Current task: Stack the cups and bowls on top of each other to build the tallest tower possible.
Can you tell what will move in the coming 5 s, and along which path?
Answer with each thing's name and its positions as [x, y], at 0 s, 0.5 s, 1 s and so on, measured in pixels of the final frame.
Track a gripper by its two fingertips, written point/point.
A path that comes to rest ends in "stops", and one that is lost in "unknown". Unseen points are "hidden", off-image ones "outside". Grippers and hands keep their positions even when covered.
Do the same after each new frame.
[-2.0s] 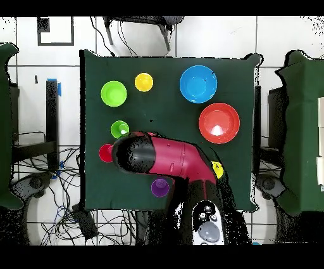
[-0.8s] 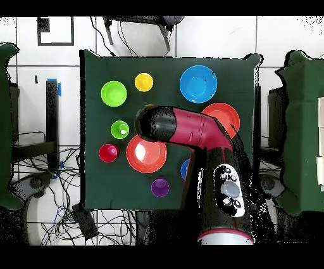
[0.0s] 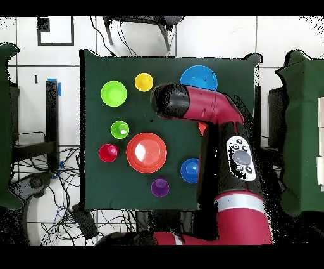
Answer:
gripper: [165, 93]/[175, 94] [172, 79]/[183, 80] [168, 77]/[179, 77] [155, 77]/[166, 77] [149, 78]/[160, 78] [152, 81]/[162, 82] [151, 84]/[161, 85] [143, 77]/[153, 78] [143, 71]/[153, 72] [146, 73]/[156, 75] [146, 79]/[156, 80]

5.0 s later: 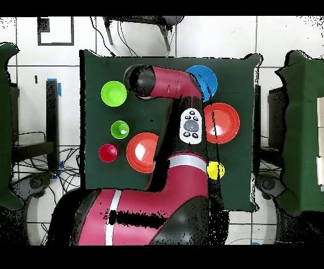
yellow cup: hidden hidden [144, 82] [142, 83] [141, 85] [150, 90] [160, 97] [163, 106] [161, 120] [164, 130] [171, 135]
gripper: [146, 79]/[156, 80] [146, 86]/[155, 88] [146, 87]/[156, 88] [149, 85]/[153, 86] [151, 84]/[151, 84] [159, 91]/[159, 91] [167, 100]/[167, 100] [169, 109]/[169, 109] [168, 121]/[168, 121] [170, 133]/[170, 133] [176, 136]/[176, 136]

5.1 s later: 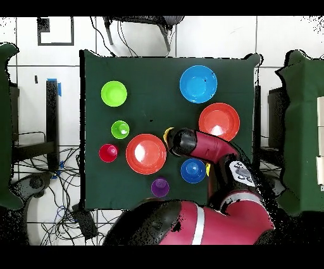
gripper: [179, 136]/[179, 136] [181, 135]/[189, 138] [181, 137]/[190, 139] [180, 139]/[189, 141] [178, 140]/[188, 142] [177, 129]/[187, 131] [172, 114]/[182, 116] [167, 95]/[177, 97] [164, 81]/[174, 82] [164, 82]/[174, 82] [167, 83]/[176, 82]

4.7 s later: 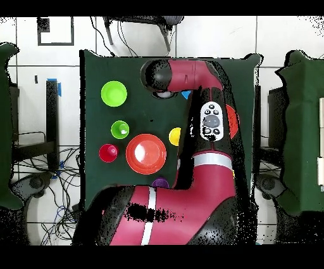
large light blue bowl: [198, 84] [198, 84] [198, 84] [198, 84] [199, 85] [200, 85] [203, 83] [201, 81] [191, 83] [187, 83] [181, 82]
gripper: [165, 82]/[175, 82] [169, 79]/[179, 79] [174, 70]/[184, 70] [176, 70]/[186, 70] [179, 78]/[189, 78] [181, 80]/[188, 80] [187, 76]/[187, 76] [184, 76]/[184, 76] [172, 84]/[172, 84] [168, 82]/[168, 82] [164, 82]/[164, 82]

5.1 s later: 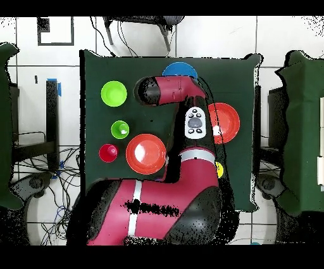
large light blue bowl: [180, 81] [173, 82] [169, 83] [163, 88] [161, 86] stops
gripper: [164, 82]/[164, 82] [156, 85]/[156, 85] [150, 86]/[155, 86] [145, 90]/[154, 90] [142, 92]/[152, 93] [141, 91]/[150, 93] [139, 90]/[149, 92] [146, 90]/[156, 92] [162, 93]/[171, 96] [176, 105]/[185, 109] [185, 117]/[194, 120]

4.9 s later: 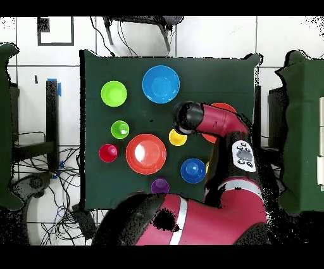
large red bowl: [219, 123] [222, 123] [227, 126] [233, 128] [235, 129] [235, 127] [228, 122] [218, 117] [206, 113] [198, 111] [201, 105]
gripper: [184, 116]/[193, 119] [196, 121]/[205, 124] [206, 127]/[214, 130] [207, 127]/[216, 130] [215, 123]/[216, 124] [214, 121]/[216, 122] [209, 119]/[210, 119] [200, 115]/[201, 115] [187, 112]/[187, 112] [180, 108]/[180, 108] [181, 105]/[181, 105]

